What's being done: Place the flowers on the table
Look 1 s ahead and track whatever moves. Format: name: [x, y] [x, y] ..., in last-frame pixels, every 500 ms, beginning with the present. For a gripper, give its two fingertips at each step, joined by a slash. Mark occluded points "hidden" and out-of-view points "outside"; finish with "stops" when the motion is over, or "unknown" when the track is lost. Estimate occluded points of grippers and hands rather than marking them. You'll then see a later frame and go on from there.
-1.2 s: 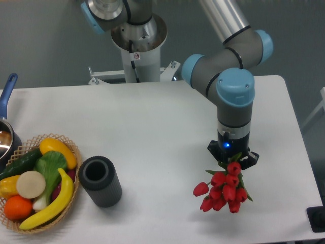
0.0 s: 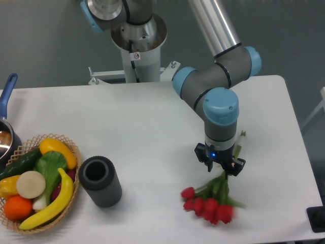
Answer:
black robot gripper: [210, 171]/[226, 176] [206, 167]/[235, 178] [221, 161]/[253, 171]

